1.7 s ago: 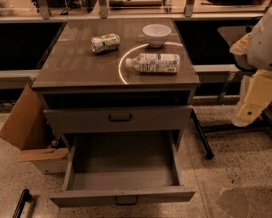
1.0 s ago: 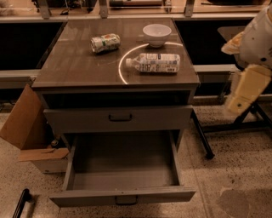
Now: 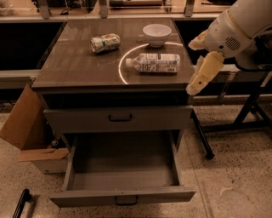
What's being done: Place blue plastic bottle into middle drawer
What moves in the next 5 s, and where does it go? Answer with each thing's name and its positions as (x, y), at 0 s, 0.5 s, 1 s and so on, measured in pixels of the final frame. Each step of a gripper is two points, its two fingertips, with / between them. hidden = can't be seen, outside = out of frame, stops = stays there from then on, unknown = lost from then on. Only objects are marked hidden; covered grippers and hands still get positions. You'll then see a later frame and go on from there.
robot gripper with yellow fingers: (190, 92)/(190, 46) (181, 84)/(183, 39) (170, 77)/(174, 35) (158, 78)/(167, 40) (151, 79)/(162, 44) (148, 79)/(159, 46) (147, 79)/(158, 47) (146, 78)/(155, 50) (146, 77)/(154, 53) (147, 76)/(153, 54) (147, 75)/(153, 54)

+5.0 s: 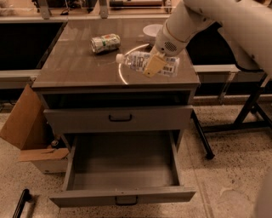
clear plastic bottle with blue label: (149, 63) (148, 72) (147, 80) (144, 93) (142, 110) (139, 121) (136, 128) (134, 134) (135, 141) (136, 152) (139, 158)
robot gripper with yellow fingers: (147, 75)/(153, 54) (145, 83)/(151, 63) (144, 91)/(150, 71) (141, 103)/(148, 84) (137, 120)/(145, 101) (134, 131)/(142, 113) (131, 138)/(139, 120) (129, 143)/(137, 126) (129, 149)/(136, 133) (129, 160)/(137, 145) (131, 165)/(138, 151)

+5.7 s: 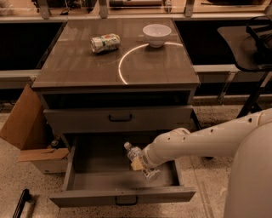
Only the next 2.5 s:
clear plastic bottle with blue label: (142, 162) (141, 162) (140, 162) (138, 161) (136, 160) (142, 161)
robot gripper with yellow fingers: (134, 168)/(142, 155) (133, 168)/(141, 155) (132, 167)/(141, 155) (131, 166)/(140, 154) (129, 165)/(139, 153) (124, 166)/(137, 150)

